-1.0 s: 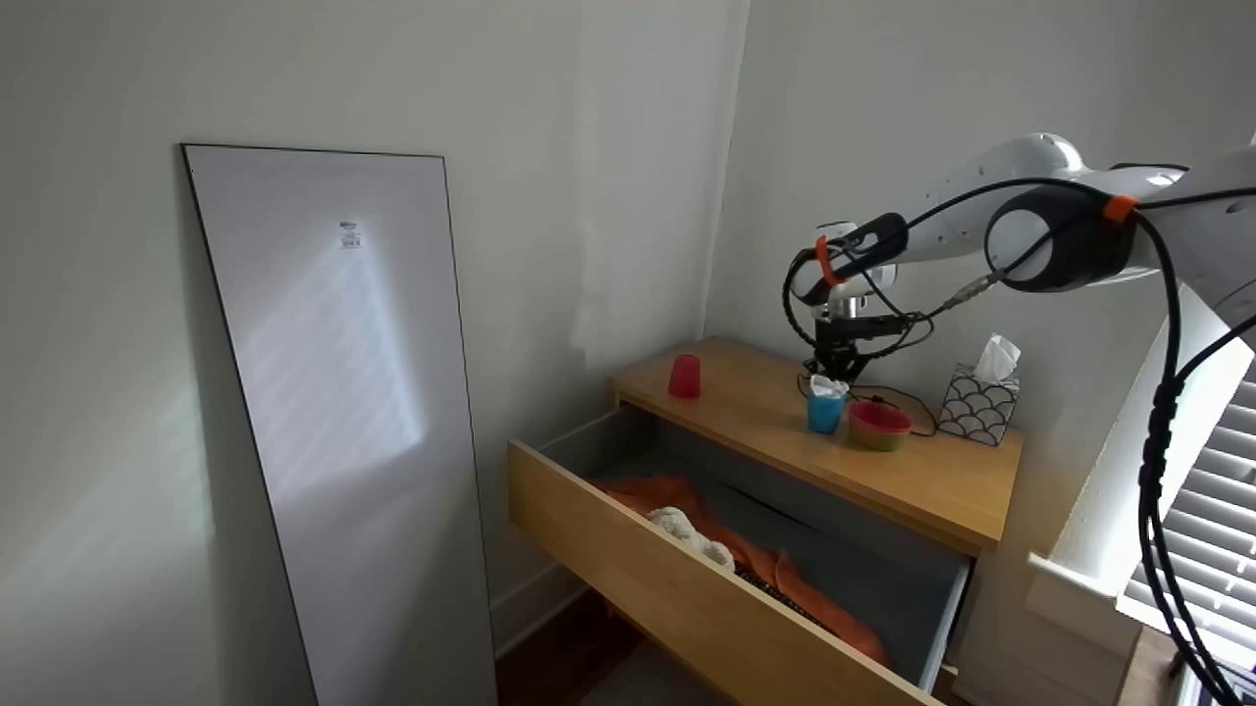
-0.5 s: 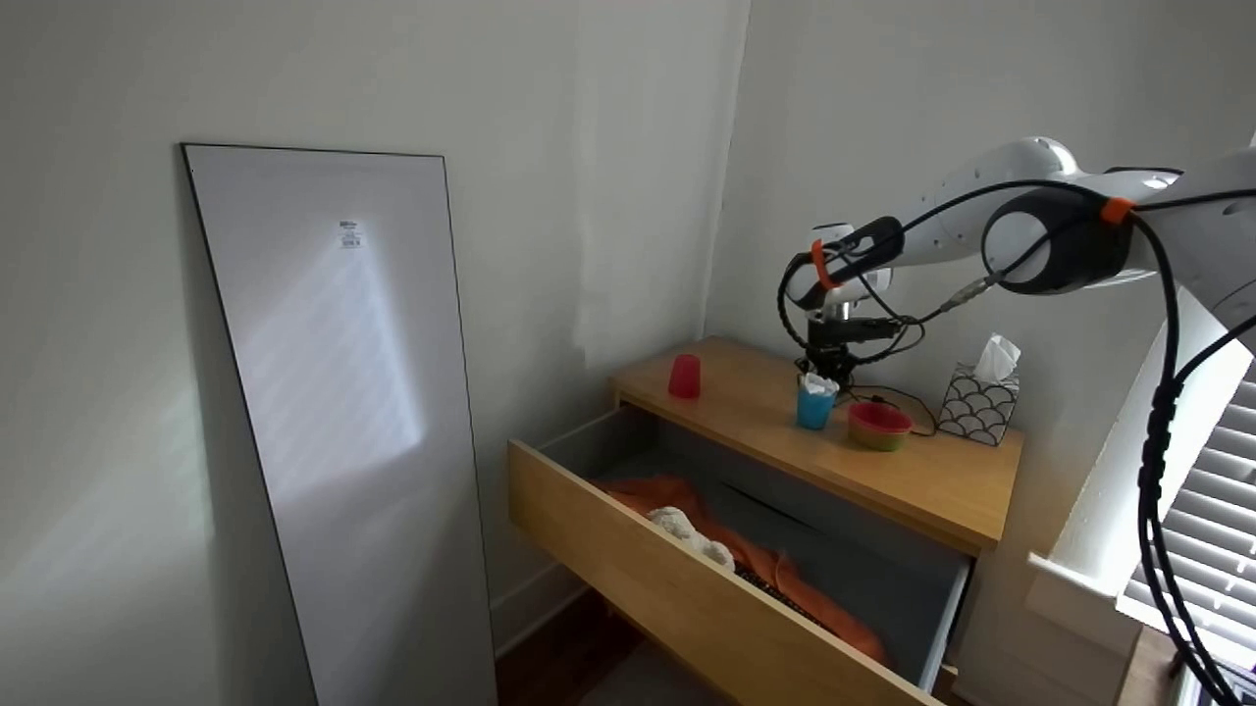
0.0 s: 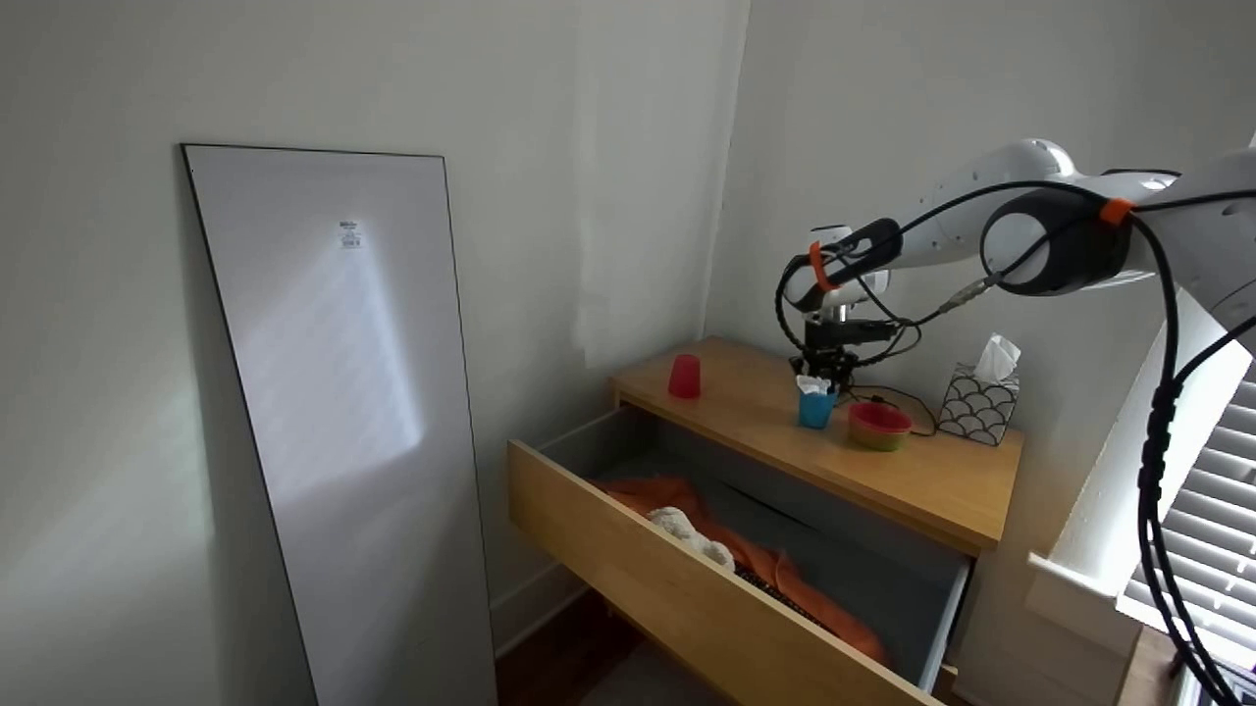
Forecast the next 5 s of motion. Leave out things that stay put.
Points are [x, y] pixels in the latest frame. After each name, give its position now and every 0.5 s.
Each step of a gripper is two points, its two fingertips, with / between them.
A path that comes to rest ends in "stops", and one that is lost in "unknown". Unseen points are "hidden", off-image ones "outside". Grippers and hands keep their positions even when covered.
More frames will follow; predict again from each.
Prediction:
blue plastic cup: [814, 406] [807, 397] [802, 390] [799, 385] [797, 388] [797, 404] stops
crumpled white tissue: [813, 386] [805, 378] [799, 370] [796, 364] [795, 367] [797, 388] stops
gripper: [831, 399]/[816, 401] [822, 390]/[805, 392] [817, 379]/[800, 380] [816, 375]/[797, 376] [814, 378]/[796, 378] [809, 379]/[795, 379] [808, 377]/[795, 376] [806, 380]/[806, 380] [805, 389]/[805, 389] [808, 406]/[808, 406] [809, 408]/[809, 408]

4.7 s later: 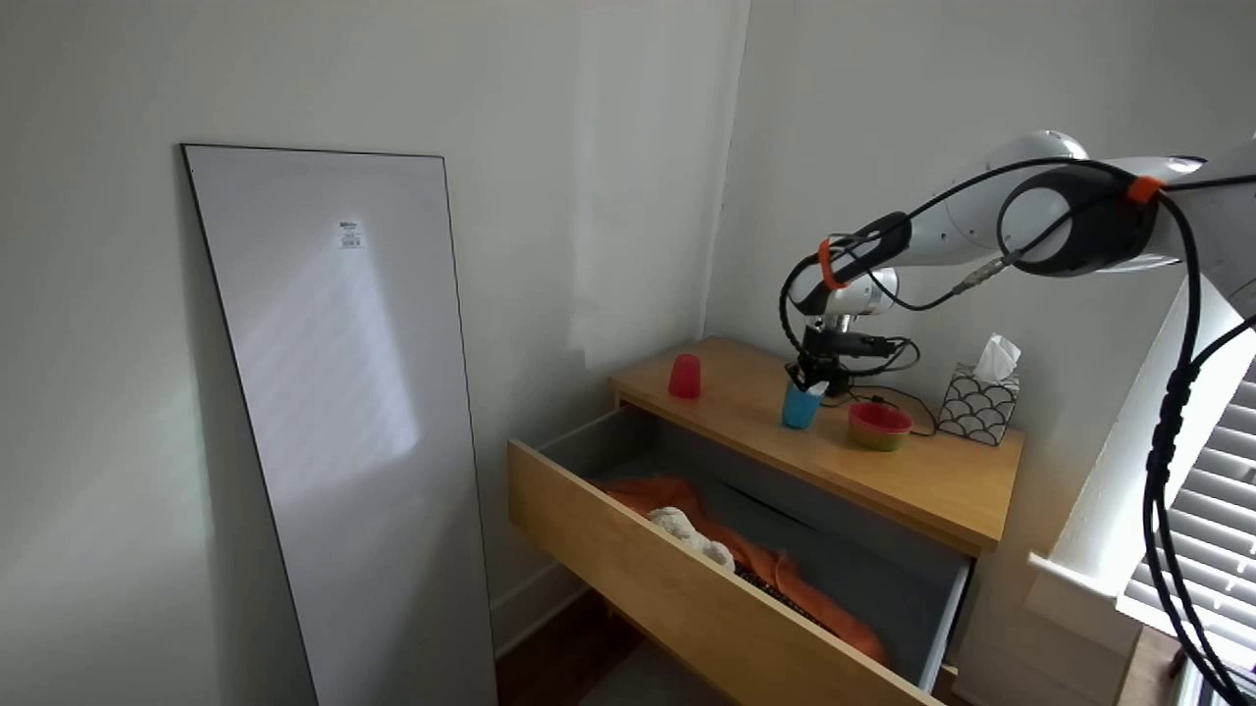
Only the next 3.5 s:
gripper: [810, 408]/[809, 408] [806, 405]/[806, 405] [799, 390]/[799, 390] [798, 374]/[798, 374] [800, 366]/[799, 366] [811, 358]/[791, 356] [836, 325]/[795, 325] [869, 327]/[826, 331]

